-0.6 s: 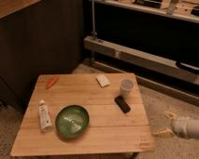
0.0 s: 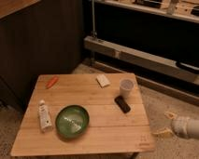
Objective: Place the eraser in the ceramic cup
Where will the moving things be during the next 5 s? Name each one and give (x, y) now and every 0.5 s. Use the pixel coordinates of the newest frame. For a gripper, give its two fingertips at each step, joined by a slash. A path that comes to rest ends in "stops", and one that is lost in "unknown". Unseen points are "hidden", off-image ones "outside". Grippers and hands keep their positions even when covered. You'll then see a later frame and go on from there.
robot's right gripper: (153, 130)/(162, 111) (153, 130)/(162, 111) (153, 130)/(162, 111) (151, 128)/(159, 112) (149, 122)/(152, 115) (142, 119)/(145, 112) (138, 115)/(140, 112) (137, 114)/(138, 112) (133, 112)/(134, 110) (131, 111)/(132, 109) (129, 111)/(130, 108)

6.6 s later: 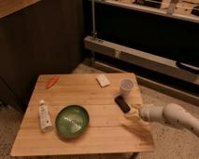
black eraser: (123, 104) (123, 104) (123, 104) (123, 103) (123, 103) (123, 102) (122, 102) (121, 101) (121, 101) (121, 100) (121, 99)
robot's right gripper: (124, 116)/(133, 100) (123, 113)/(133, 99) (121, 111)/(132, 97) (121, 109)/(132, 97) (121, 107)/(130, 98) (122, 106)/(128, 99) (121, 106)/(127, 98) (120, 105)/(127, 98) (120, 105)/(126, 98) (119, 106)/(127, 97) (123, 104)/(124, 102)

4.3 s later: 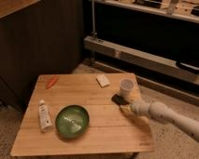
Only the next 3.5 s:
black eraser: (120, 101) (121, 100) (122, 99) (125, 93) (130, 85) (134, 77) stops
robot's right gripper: (119, 105)/(126, 97) (120, 105)/(124, 100) (126, 101)/(127, 100) (130, 94)/(131, 93) (137, 83)/(138, 82) (140, 77)/(141, 76) (140, 76)/(141, 75) (139, 78)/(140, 78)

